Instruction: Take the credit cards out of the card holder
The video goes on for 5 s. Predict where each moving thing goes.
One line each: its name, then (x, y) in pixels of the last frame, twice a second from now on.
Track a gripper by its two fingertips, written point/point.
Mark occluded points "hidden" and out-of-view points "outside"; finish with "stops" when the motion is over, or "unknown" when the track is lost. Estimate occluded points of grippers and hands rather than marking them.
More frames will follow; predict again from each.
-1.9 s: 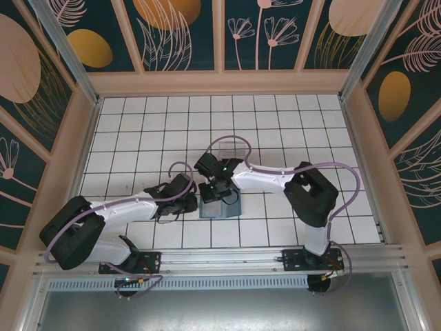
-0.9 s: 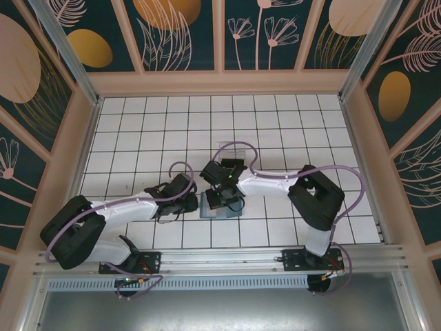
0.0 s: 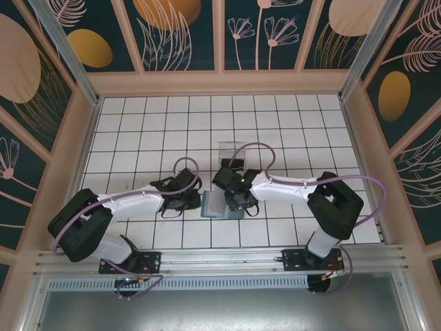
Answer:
pale pink patterned card: (216, 204) (213, 205) (209, 205) (207, 205) (207, 205) (207, 205) (208, 206) (209, 206) (210, 206) stops
robot's left gripper: (193, 202)/(197, 201) (199, 197)/(203, 196) (191, 205)/(195, 204) (185, 208)/(188, 207) (184, 209)/(188, 208) (184, 209)/(188, 208) (192, 201)/(196, 201) (203, 200)/(206, 200) (205, 200)/(207, 200) (212, 199)/(214, 198) (226, 201)/(229, 200)
robot's right gripper: (236, 203)/(243, 202) (236, 203)/(244, 202) (214, 193)/(222, 191) (204, 197)/(211, 194) (200, 202)/(209, 198) (205, 199)/(207, 198) (212, 196)/(213, 196) (214, 196)/(215, 196) (214, 196)/(216, 196) (220, 183)/(226, 182) (237, 176)/(244, 176)

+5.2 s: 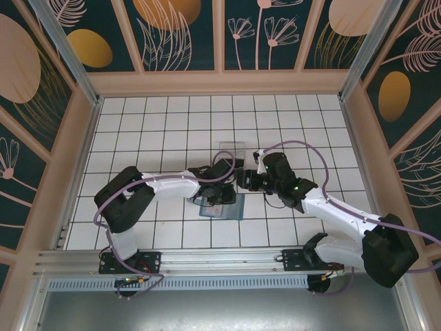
pale pink patterned card: (214, 205) (214, 203) (214, 203) (214, 204) (215, 204) (216, 203) (216, 203) (216, 203) (218, 201) (220, 201) (223, 203)
robot's left gripper: (229, 201)/(233, 200) (215, 191)/(218, 190) (200, 199)/(203, 199) (202, 199)/(206, 198) stops
robot's right gripper: (237, 177)/(244, 177) (224, 184)/(230, 184) (209, 195)/(216, 196) (220, 203)/(226, 205) (219, 203)/(225, 205) (219, 202)/(223, 203) (218, 201)/(222, 202) (215, 200)/(218, 202) (219, 198)/(221, 200) (223, 200)/(225, 201) (228, 203)/(228, 203)

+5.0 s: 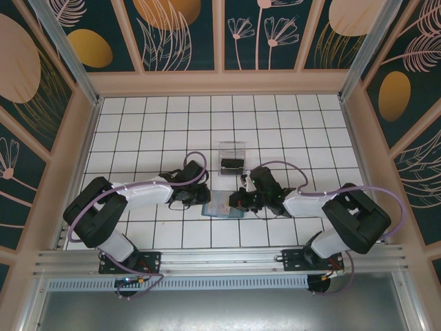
pale pink patterned card: (223, 203) (231, 201) (236, 189) (236, 166) (234, 150) (229, 143) (231, 146) (233, 146) (233, 147) (234, 147) hidden
robot's left gripper: (204, 199)/(207, 198) (204, 199)/(207, 198) (204, 199)/(207, 199) (202, 201)/(206, 200) (203, 201)/(206, 200) (202, 201)/(206, 201) (202, 201)/(206, 201) (202, 202)/(205, 201) (201, 203)/(204, 202) (198, 203)/(202, 203) (196, 195)/(199, 195)
robot's right gripper: (228, 203)/(228, 203) (234, 205)/(234, 205) (240, 192)/(240, 192) (241, 170)/(241, 170) (242, 152)/(242, 152) (238, 143)/(238, 143) (237, 147)/(237, 146) (236, 146)/(237, 139) (238, 135)/(239, 127) (230, 130)/(234, 123) (215, 143)/(221, 141)

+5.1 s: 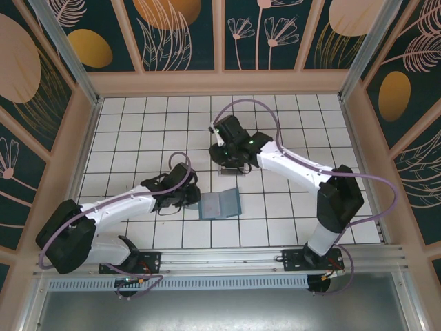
robot's left gripper: (195, 196)/(198, 195) (188, 202)/(191, 201) (187, 201)/(190, 200) (187, 201)/(190, 200) (188, 201)/(191, 200) (197, 195)/(200, 194) (203, 200)/(206, 199) (209, 200)/(212, 200) (219, 197)/(222, 197) (229, 204)/(232, 203) (221, 196)/(224, 196)
robot's right gripper: (214, 153)/(219, 151) (205, 190)/(210, 188) (207, 204)/(215, 201) (205, 205)/(215, 201) (210, 203)/(213, 201) (212, 200)/(215, 200) (216, 202)/(218, 202) (217, 202)/(219, 202) (232, 187)/(237, 187) (246, 184)/(252, 185) (234, 193)/(239, 193)

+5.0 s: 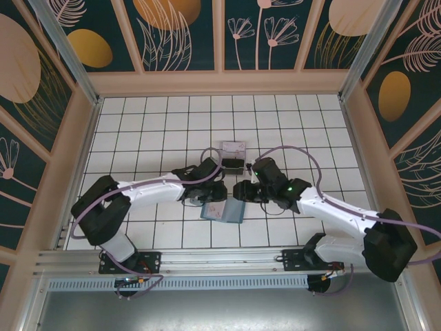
pale pink patterned card: (216, 208) (216, 208) (216, 208) (217, 207) (217, 207) (218, 207) (218, 207) (219, 206) (222, 204) (230, 196) (239, 187)
robot's left gripper: (221, 196)/(225, 196) (207, 202)/(210, 202) (206, 203)/(210, 203) (206, 204)/(210, 203) (207, 204)/(210, 204) (207, 206)/(210, 206) (206, 208)/(209, 207) (207, 208)/(209, 207) (207, 208)/(210, 207) (207, 208)/(210, 207) (202, 206)/(206, 206)
robot's right gripper: (234, 192)/(240, 193) (220, 205)/(225, 205) (220, 207)/(225, 208) (220, 207)/(225, 208) (220, 207)/(224, 208) (218, 203)/(222, 204) (217, 203)/(220, 204) (220, 203)/(223, 204) (223, 202)/(224, 202) (230, 200)/(231, 200) (242, 185)/(242, 185)

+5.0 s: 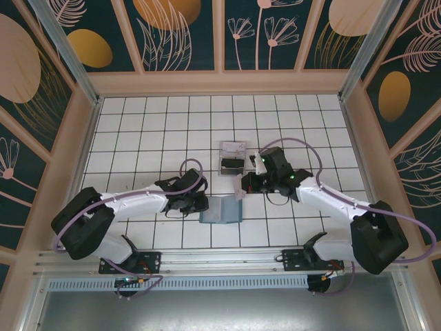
pale pink patterned card: (239, 187) (239, 158) (232, 146) stops
robot's right gripper: (242, 185)/(242, 185) (243, 159)/(243, 159) (240, 147)/(240, 147) (234, 146)/(234, 145) (236, 142)/(236, 141) (234, 142)/(234, 142) (233, 141)/(233, 141) (232, 145)/(232, 145) (233, 148)/(233, 147) (230, 141)/(231, 137) (227, 137)/(229, 131)

